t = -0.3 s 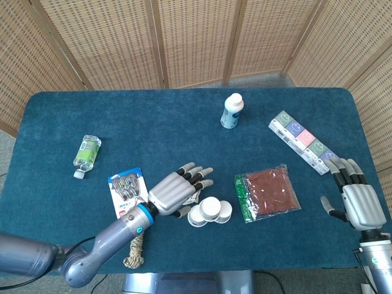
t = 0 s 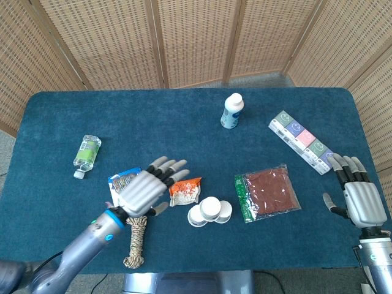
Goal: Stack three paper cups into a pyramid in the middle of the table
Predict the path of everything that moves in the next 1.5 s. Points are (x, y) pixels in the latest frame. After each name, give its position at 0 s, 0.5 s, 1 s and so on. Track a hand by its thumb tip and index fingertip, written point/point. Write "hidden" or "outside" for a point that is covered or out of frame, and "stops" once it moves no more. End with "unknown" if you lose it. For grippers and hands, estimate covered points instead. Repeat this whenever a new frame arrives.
left robot hand: (167, 204)/(188, 171) (94, 217)/(102, 178) (53, 235)/(50, 195) (54, 235)/(51, 195)

